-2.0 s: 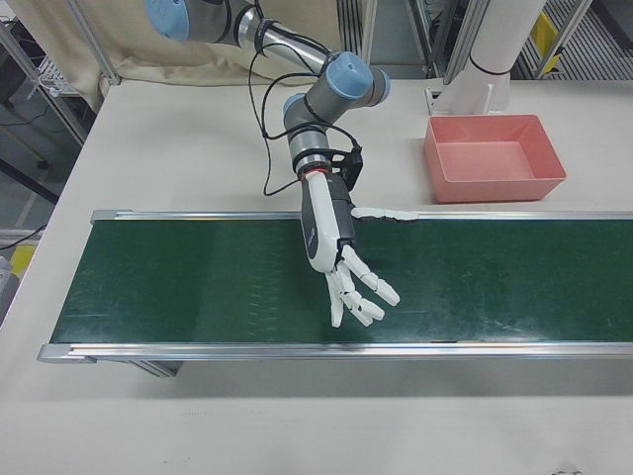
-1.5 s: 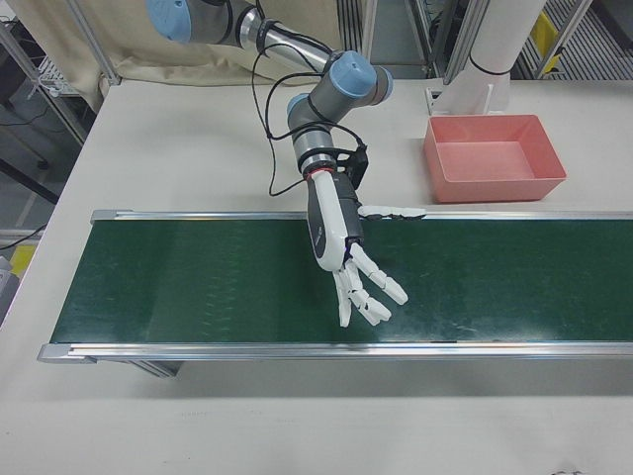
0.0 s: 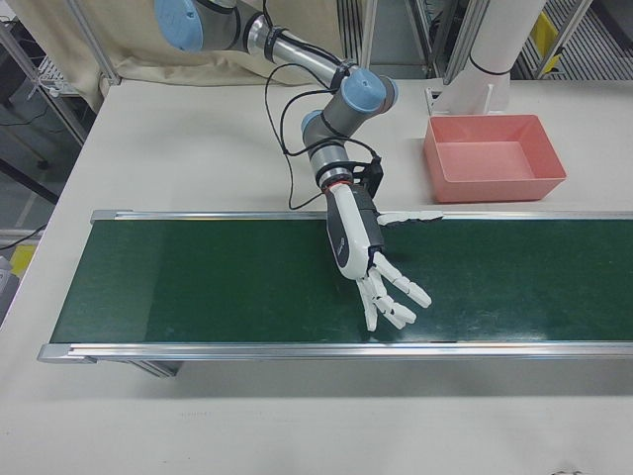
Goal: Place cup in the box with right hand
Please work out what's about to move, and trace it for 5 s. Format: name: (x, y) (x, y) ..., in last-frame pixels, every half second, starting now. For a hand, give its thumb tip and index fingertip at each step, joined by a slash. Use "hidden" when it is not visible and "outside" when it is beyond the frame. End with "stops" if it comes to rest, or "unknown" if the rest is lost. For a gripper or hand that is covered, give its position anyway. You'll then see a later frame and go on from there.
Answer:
blue plastic cup: hidden hidden hidden hidden hidden hidden (617, 256) (577, 255) (532, 254) (487, 254) (443, 253)

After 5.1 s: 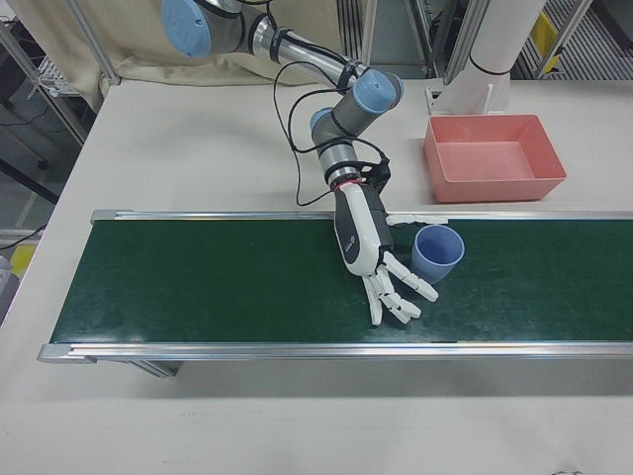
blue plastic cup: (436, 253) (435, 226) (433, 199) (444, 169) (487, 127) (515, 105) (507, 127) (500, 149) (498, 154) (500, 148) (502, 142)
white five-fingered robot hand: (447, 222)/(436, 299) (453, 201)/(447, 269) (458, 179)/(458, 238) (472, 152)/(478, 203) (507, 110)/(521, 152) (531, 78)/(555, 118) (532, 69)/(566, 121) (533, 60)/(577, 123) (491, 79)/(526, 158) (418, 117)/(429, 217) (345, 151)/(331, 269)

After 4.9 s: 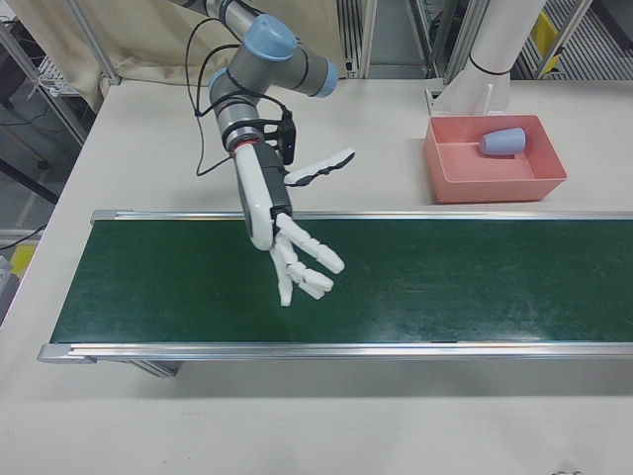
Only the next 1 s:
white five-fingered robot hand: (353, 151)/(342, 269) (273, 147)/(237, 266) (192, 143)/(132, 262)

